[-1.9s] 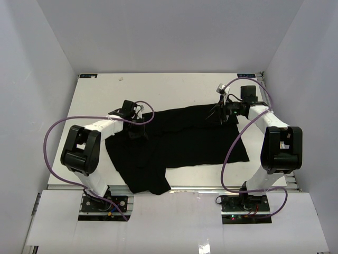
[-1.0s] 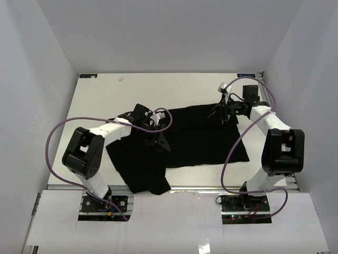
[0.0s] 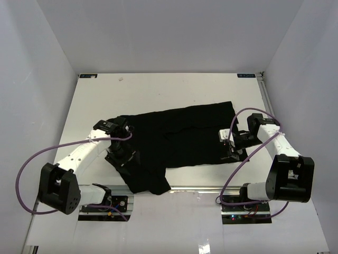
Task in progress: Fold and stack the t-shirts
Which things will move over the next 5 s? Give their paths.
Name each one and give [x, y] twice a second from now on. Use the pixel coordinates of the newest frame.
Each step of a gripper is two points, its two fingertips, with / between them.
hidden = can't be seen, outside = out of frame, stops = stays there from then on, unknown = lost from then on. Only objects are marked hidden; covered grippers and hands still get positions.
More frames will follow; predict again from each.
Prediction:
black t-shirt: [173, 142] [173, 142] [173, 142] [173, 143] [173, 143] [172, 143] [172, 143] [172, 144] [173, 139] [174, 133] [173, 128]
robot's left gripper: [129, 174]/[139, 164] [121, 182]/[130, 172] [119, 182]/[126, 173] [124, 180]/[129, 173] [127, 178]/[127, 177] [125, 169]/[126, 169] [124, 170]/[125, 170] [125, 170]/[125, 169] [125, 160]/[125, 159] [125, 143]/[125, 143] [123, 128]/[124, 127]
robot's right gripper: [220, 158]/[218, 144] [221, 162]/[219, 148] [223, 159]/[222, 147] [224, 157]/[224, 144] [226, 157]/[226, 145] [235, 163]/[234, 153] [243, 165]/[242, 156] [241, 162]/[241, 159] [252, 140]/[252, 140] [246, 125]/[247, 125] [241, 111]/[241, 111]

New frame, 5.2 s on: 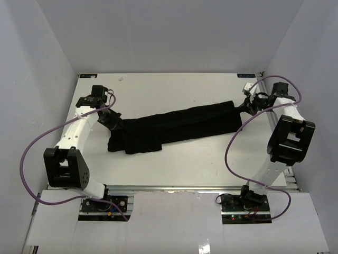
robot's left gripper: [122, 127]/[122, 127] [121, 122]/[121, 121] [120, 119]/[121, 119] [121, 121]/[122, 121] [121, 120]/[122, 120] [122, 122]/[122, 121] [115, 121]/[124, 109] [112, 117]/[124, 106] [123, 153]/[132, 141] [122, 150]/[130, 142] [124, 146]/[129, 142]
robot's right gripper: [238, 108]/[238, 108] [233, 104]/[233, 104] [231, 106]/[231, 106] [230, 104]/[230, 104] [229, 104]/[229, 104] [229, 105]/[229, 105] [228, 106]/[233, 101] [228, 94]/[235, 86] [214, 120]/[215, 111] [213, 122]/[215, 114] [213, 122]/[215, 114]

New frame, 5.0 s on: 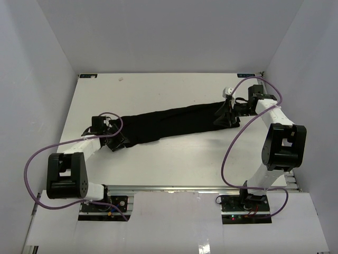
robot's left gripper: [124, 146]/[130, 141] [126, 146]/[129, 144] [129, 143]/[129, 142] [131, 126]/[131, 126] [130, 123]/[131, 123] [129, 126]/[129, 126] [130, 131]/[130, 131] [131, 132]/[131, 132] [131, 133]/[131, 133] [130, 135]/[130, 134] [128, 136]/[128, 136]
robot's right gripper: [213, 123]/[215, 114] [214, 123]/[215, 115] [214, 123]/[215, 115] [214, 122]/[216, 115] [214, 122]/[215, 116] [177, 139]/[174, 128] [157, 142]/[155, 133] [155, 143]/[154, 136] [154, 138]/[154, 137] [154, 131]/[153, 130] [156, 136]/[156, 134]

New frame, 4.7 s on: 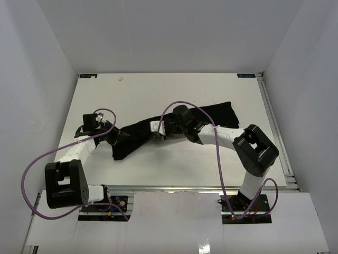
robot's left gripper: [129, 136]/[129, 135] [128, 137]/[128, 137] [129, 143]/[129, 143] [129, 151]/[129, 150] [128, 154]/[128, 154] [128, 148]/[128, 148] [130, 153]/[130, 153] [134, 153]/[134, 153] [130, 148]/[130, 148] [127, 141]/[127, 141] [126, 139]/[127, 134]
robot's right gripper: [154, 131]/[154, 130] [157, 138]/[157, 137] [159, 149]/[158, 147] [159, 149]/[159, 147] [160, 146]/[160, 144] [157, 138]/[157, 137] [160, 144]/[160, 143] [159, 142]/[159, 141] [160, 136]/[160, 135] [158, 133]/[159, 132] [156, 130]/[157, 127]

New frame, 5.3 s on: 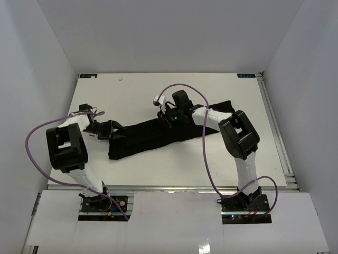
robot's left gripper: [125, 136]/[126, 129] [112, 128]/[119, 113] [118, 130]/[124, 124] [106, 143]/[116, 130] [106, 148]/[115, 136] [106, 147]/[116, 137] [109, 144]/[119, 135] [116, 144]/[124, 137] [123, 143]/[130, 137] [127, 141]/[128, 140] [126, 132]/[127, 131]
robot's right gripper: [157, 126]/[158, 123] [160, 124]/[160, 118] [186, 111]/[187, 108] [161, 128]/[163, 126] [147, 134]/[148, 132] [141, 136]/[142, 135] [142, 139]/[144, 138] [143, 139]/[144, 138] [144, 139]/[144, 139] [144, 140]/[145, 139] [144, 138]/[147, 136]

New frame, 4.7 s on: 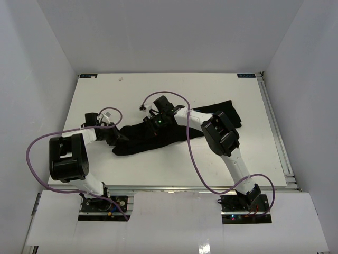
black t-shirt: [176, 129] [173, 124] [184, 121] [192, 119] [196, 119] [201, 117] [204, 116] stops
robot's left gripper: [128, 141]/[129, 140] [126, 125]/[127, 124] [138, 111]/[140, 110] [168, 111]/[169, 110] [175, 110]/[176, 110] [180, 108]/[181, 107] [183, 105]/[184, 104] [183, 108]/[185, 107] [188, 110]/[190, 110] [191, 112]/[192, 112] [190, 116]/[199, 111]
robot's right gripper: [144, 140]/[145, 139] [147, 126]/[150, 123] [180, 106]/[183, 103] [203, 109]/[207, 106] [208, 116]/[212, 114] [209, 123]/[213, 122] [203, 129]/[206, 128] [201, 126]/[204, 126] stops

